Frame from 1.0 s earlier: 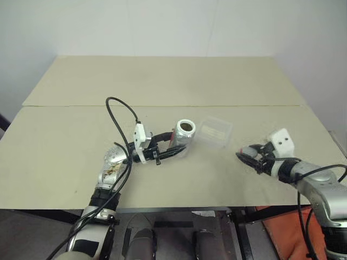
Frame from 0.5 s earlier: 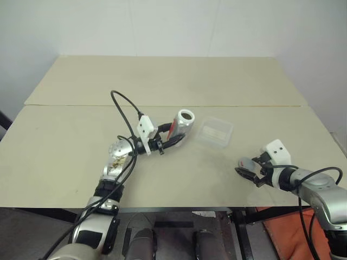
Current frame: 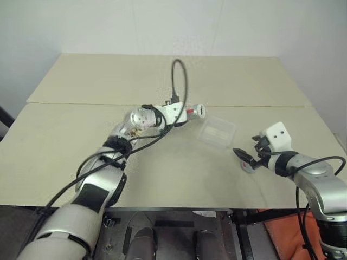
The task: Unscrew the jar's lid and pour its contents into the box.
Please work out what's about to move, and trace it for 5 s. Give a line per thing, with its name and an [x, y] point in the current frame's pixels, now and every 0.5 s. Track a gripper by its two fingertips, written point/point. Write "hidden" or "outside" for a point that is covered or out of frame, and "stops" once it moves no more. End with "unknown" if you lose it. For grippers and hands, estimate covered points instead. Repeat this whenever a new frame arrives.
silver can-shaped jar: [189, 113] [202, 114] [210, 111] [211, 105] [213, 103] [217, 114] [221, 97] [189, 91] [172, 108] [166, 117] [164, 119]
left gripper: [190, 110]/[192, 118] [207, 110]/[202, 114] [216, 108]/[207, 112] [210, 103]/[211, 110] [213, 100]/[213, 107] [224, 110]/[214, 112] [226, 89]/[220, 102] [183, 91]/[195, 95] [165, 107]/[179, 111] [159, 116]/[174, 121] [152, 122]/[171, 129]
right gripper: [233, 148]/[252, 138] [234, 150]/[254, 140] [234, 150]/[255, 141] [232, 150]/[253, 140] [230, 151]/[250, 141] [232, 148]/[254, 138] [234, 152]/[256, 141] [228, 153]/[248, 143] [224, 153]/[244, 142] stops

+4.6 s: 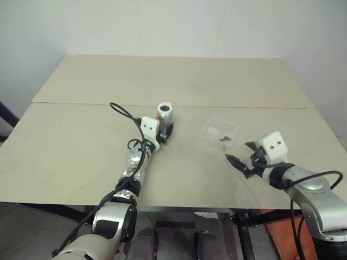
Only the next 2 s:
left gripper: [158, 118]/[173, 122] [151, 123]/[170, 130] [139, 129]/[159, 141] [121, 138]/[141, 158] [106, 140]/[128, 157]
right gripper: [225, 154]/[245, 143] [223, 152]/[242, 141] [232, 159]/[248, 142] [251, 166]/[262, 141] [242, 158]/[252, 129]

